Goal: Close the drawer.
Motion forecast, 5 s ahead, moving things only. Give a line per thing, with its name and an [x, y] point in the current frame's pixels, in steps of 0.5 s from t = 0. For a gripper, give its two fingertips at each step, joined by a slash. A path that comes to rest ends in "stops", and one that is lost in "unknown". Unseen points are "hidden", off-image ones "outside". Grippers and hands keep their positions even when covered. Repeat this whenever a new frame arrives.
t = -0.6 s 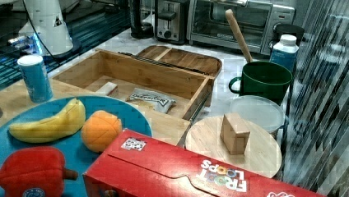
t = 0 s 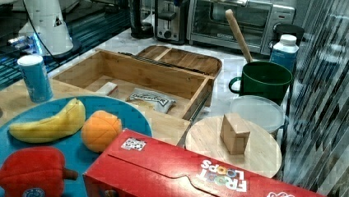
wooden drawer with black handle: [135, 90] [135, 90] [135, 90] [135, 90] [135, 90] [134, 91] [133, 92] [131, 93] [124, 99] [111, 113] [97, 126]
black robot gripper: [177, 6]/[179, 4] [173, 8]/[176, 6] [170, 11]/[172, 8] [176, 18]/[178, 16] [176, 34]/[179, 31] [172, 46]/[174, 43] [167, 54]/[169, 52] [161, 63]/[163, 61] [153, 73]/[155, 70] [142, 84]/[144, 81] [130, 95]/[133, 92]

